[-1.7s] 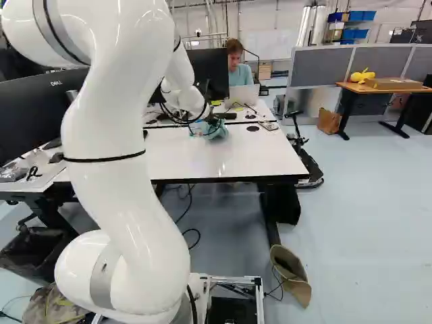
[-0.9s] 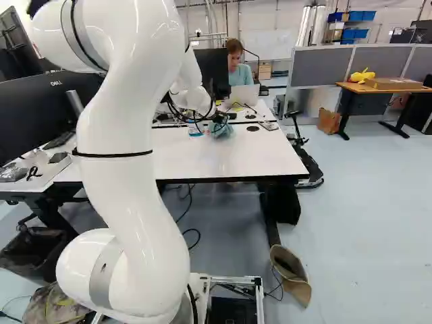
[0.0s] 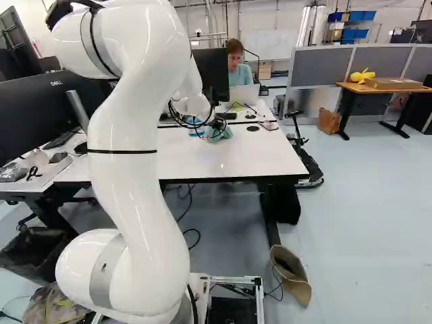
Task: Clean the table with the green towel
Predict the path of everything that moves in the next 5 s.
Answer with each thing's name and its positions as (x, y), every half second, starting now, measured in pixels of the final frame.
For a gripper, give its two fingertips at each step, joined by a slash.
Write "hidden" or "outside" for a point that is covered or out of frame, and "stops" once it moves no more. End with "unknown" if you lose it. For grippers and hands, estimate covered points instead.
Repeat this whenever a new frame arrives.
green towel: (218, 133) (218, 134) (217, 135) (216, 138) (218, 139) (224, 139) (229, 137) (234, 135) (232, 134) (224, 136) (218, 139)
robot's right gripper: (220, 129)/(221, 129) (220, 131)/(221, 131) (219, 135)/(220, 135) (218, 138)/(219, 138) (222, 140)/(223, 141) (231, 139)/(232, 140) (240, 137)/(241, 138) (240, 134)/(242, 134) (233, 133)/(234, 133) (225, 135)/(226, 135) (218, 138)/(219, 138)

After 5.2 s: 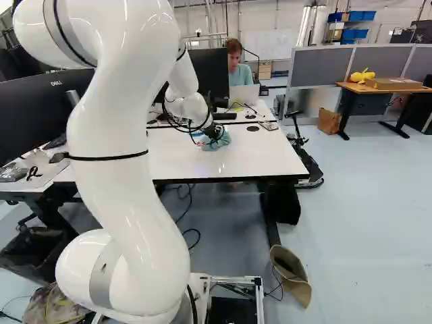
green towel: (215, 140) (220, 141) (228, 139) (231, 137) (228, 136) (228, 132) (223, 132) (216, 134) (208, 136) (204, 137) (203, 136)
robot's right gripper: (217, 140)/(218, 140) (224, 141)/(226, 141) (233, 139)/(234, 139) (235, 135)/(236, 135) (230, 134)/(231, 134) (230, 128)/(231, 128) (226, 124)/(227, 124) (218, 126)/(219, 126) (209, 129)/(210, 129) stops

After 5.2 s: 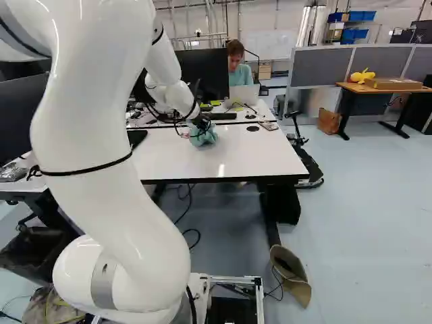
green towel: (203, 136) (206, 134) (214, 132) (221, 130) (225, 130) (225, 133) (225, 134) (225, 135) (228, 136) (233, 136) (234, 133)
robot's right gripper: (206, 130)/(208, 131) (209, 129)/(210, 130) (217, 126)/(218, 127) (224, 123)/(225, 123) (227, 125)/(228, 125) (227, 130)/(228, 131) (227, 132)/(228, 132) (226, 135)/(227, 135) (231, 136)/(233, 137) (238, 135)/(239, 136) (238, 132)/(239, 132)

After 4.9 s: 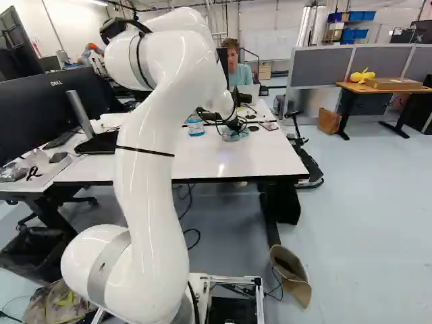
green towel: (235, 133) (230, 132) (225, 134) (226, 136) (233, 136) (236, 134) (234, 133) (231, 131) (227, 130) (222, 130) (215, 132)
robot's right gripper: (239, 132)/(240, 133) (233, 132)/(234, 132) (226, 134)/(227, 134) (229, 137)/(230, 137) (237, 137)/(239, 137) (240, 134)/(242, 134) (233, 133)/(234, 133) (229, 130)/(230, 130) (229, 125)/(230, 125) (225, 124)/(226, 124) (217, 126)/(218, 127)

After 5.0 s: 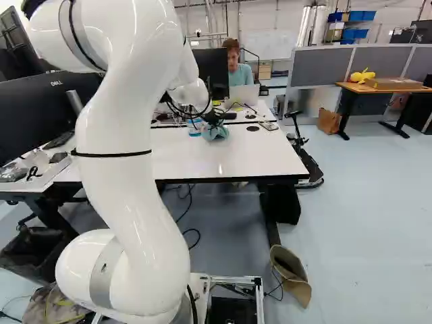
green towel: (215, 132) (207, 135) (203, 137) (200, 137) (197, 138) (194, 138) (193, 140) (202, 141) (212, 142) (222, 142) (227, 147)
robot's right gripper: (217, 126)/(218, 127) (209, 129)/(210, 129) (204, 132)/(205, 132) (204, 132)/(205, 132) (202, 129)/(203, 129) (195, 131)/(197, 132) (195, 135)/(196, 136) (204, 136)/(206, 136) (215, 136)/(216, 136) (225, 136)/(226, 136) (232, 136)/(239, 137)

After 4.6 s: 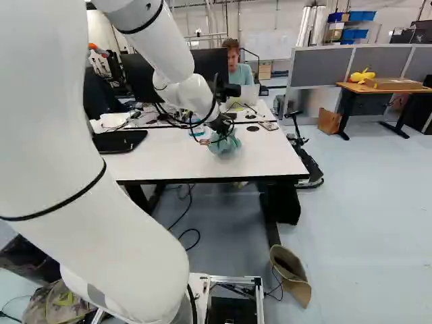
green towel: (224, 142) (228, 148) (232, 153) stops
robot's right gripper: (227, 136)/(229, 136) (230, 135)/(241, 137) (222, 132)/(248, 138) (212, 127)/(240, 133) (201, 129)/(228, 134) (189, 130)/(217, 134) (178, 131)/(207, 134) (177, 132)/(206, 134) (179, 133)/(207, 135) (182, 137)/(210, 139) (184, 143)/(213, 144)

